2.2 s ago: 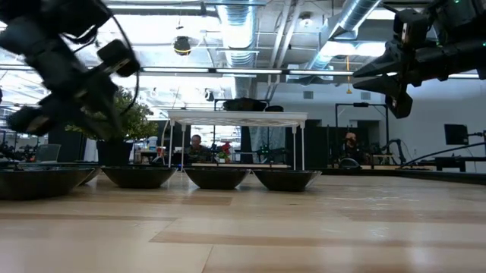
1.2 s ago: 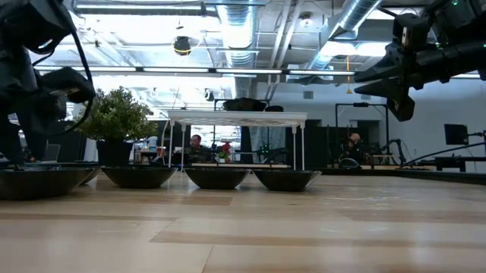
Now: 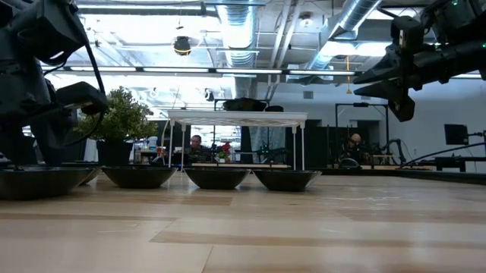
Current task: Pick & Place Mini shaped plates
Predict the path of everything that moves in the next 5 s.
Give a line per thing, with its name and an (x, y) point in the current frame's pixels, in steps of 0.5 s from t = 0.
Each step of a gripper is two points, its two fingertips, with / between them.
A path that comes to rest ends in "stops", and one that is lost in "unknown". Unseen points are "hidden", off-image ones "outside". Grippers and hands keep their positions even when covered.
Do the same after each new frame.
small black plate: (66, 176) (66, 176) (84, 157) (132, 80) (180, 54) (195, 75) (200, 100) (200, 103) (199, 106) (198, 110) (198, 111)
left gripper: (38, 176)/(58, 171) (46, 176)/(52, 172) (61, 157)/(67, 154) (111, 86)/(114, 83) (167, 60)/(169, 57) (185, 80)/(187, 77) (191, 103)/(193, 100) (190, 105)/(192, 102) (188, 106)/(192, 104) (188, 107)/(192, 104) (182, 99)/(191, 93)

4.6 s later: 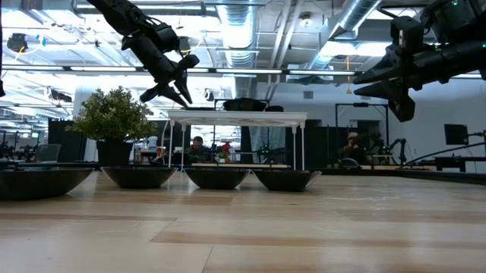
left gripper: (188, 107)/(192, 104) (179, 88)/(188, 81) (166, 36)/(173, 25) (119, 78)/(128, 64) (73, 120)/(83, 103) (27, 162)/(37, 143) (17, 168)/(25, 158) (12, 149)/(21, 142) (6, 156)/(17, 151) (9, 171)/(21, 167) (15, 174)/(25, 171)

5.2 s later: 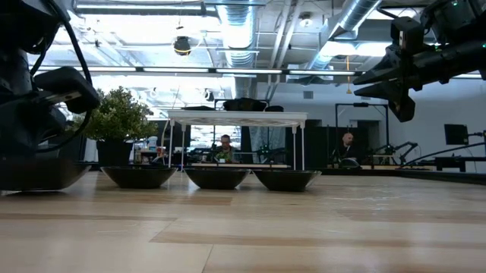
small black plate: (33, 175) (43, 173) (95, 95) (151, 28) (193, 28) (219, 37) (211, 63) (203, 88) (200, 99) (201, 102) (201, 107)
left gripper: (17, 171)/(23, 169) (24, 168)/(30, 166) (76, 106)/(81, 102) (134, 51)/(136, 46) (180, 44)/(181, 39) (208, 46)/(210, 43) (201, 68)/(203, 65) (194, 89)/(197, 87) (192, 98)/(195, 96) (193, 101)/(196, 99) (193, 103)/(197, 100)

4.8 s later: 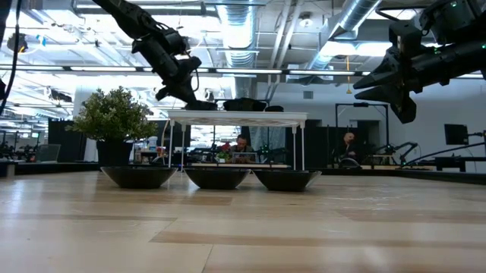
small black plate: (138, 177) (138, 177) (138, 177) (138, 177) (138, 177) (138, 177) (138, 177) (137, 177) (138, 176) (147, 131) (170, 51)
left gripper: (194, 105)/(197, 102) (193, 100)/(198, 97) (186, 71)/(192, 62) (149, 78)/(157, 67) (117, 124)/(129, 114) (108, 153)/(121, 147) (115, 172)/(126, 168) (119, 175)/(131, 172) (121, 176)/(129, 172) (128, 133)/(133, 129) (152, 58)/(154, 54)

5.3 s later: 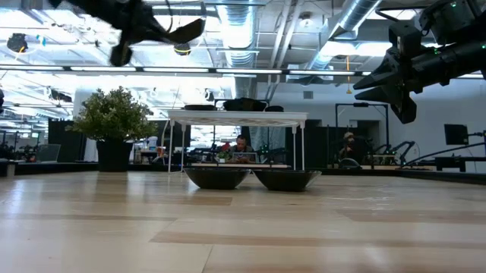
small black plate: (186, 32) (207, 49) (210, 77) (203, 96) (201, 99) (200, 104) stops
left gripper: (171, 41)/(173, 37) (194, 53)/(196, 50) (198, 79)/(201, 77) (192, 98)/(195, 96) (191, 102)/(194, 99) (189, 103)/(194, 101) (183, 96)/(192, 90) (178, 32)/(185, 20) (173, 64)/(182, 50) (175, 115)/(189, 101) (186, 156)/(201, 143)

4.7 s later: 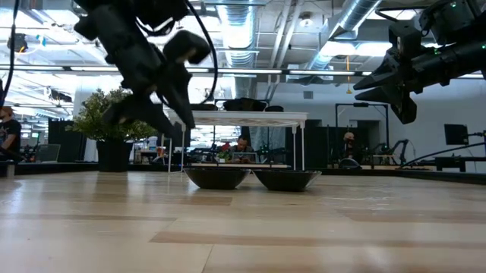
small black plate: (217, 178) (217, 178) (217, 178) (214, 178) (216, 178) (217, 177) (211, 75) (195, 21) (206, 50) (205, 89) (202, 106)
left gripper: (178, 140)/(194, 128) (191, 166)/(206, 153) (191, 168)/(207, 158) (181, 184)/(198, 171) (188, 181)/(201, 171) (194, 174)/(199, 170) (191, 82)/(194, 78) (182, 34)/(184, 30) (192, 53)/(194, 50) (193, 89)/(196, 86) (192, 103)/(195, 101)

